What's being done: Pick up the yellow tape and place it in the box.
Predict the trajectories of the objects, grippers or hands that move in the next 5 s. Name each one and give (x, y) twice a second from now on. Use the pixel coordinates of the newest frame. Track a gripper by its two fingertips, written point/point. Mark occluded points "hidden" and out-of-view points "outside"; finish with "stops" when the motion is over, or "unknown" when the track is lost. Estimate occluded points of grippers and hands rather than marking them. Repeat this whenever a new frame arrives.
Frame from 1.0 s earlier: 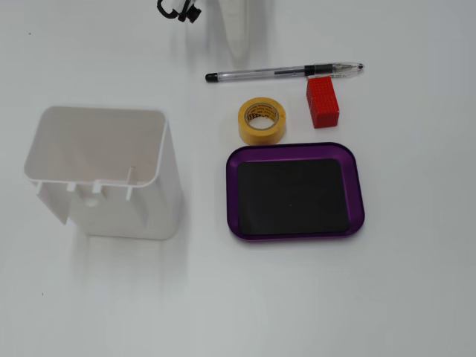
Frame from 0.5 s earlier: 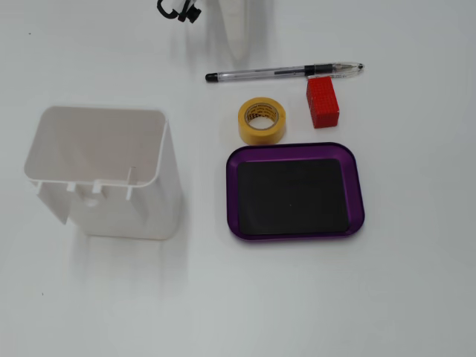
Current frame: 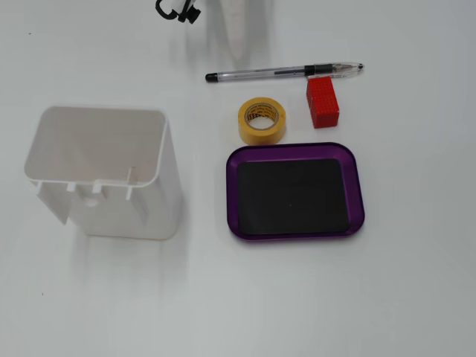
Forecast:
yellow tape roll: (262, 121) (262, 121) (262, 121) (262, 121) (262, 121) (268, 114) (275, 94) (291, 108) (289, 161) (293, 198) (294, 205)
white robot gripper: (236, 42)/(237, 59) (235, 39)/(236, 54) (234, 36)/(235, 49) (256, 73)/(252, 71) (274, 111)/(266, 96) (269, 114)/(267, 104) (271, 93)/(269, 86) (287, 105)/(282, 101) (285, 158)/(283, 150) (289, 116)/(287, 121) outside

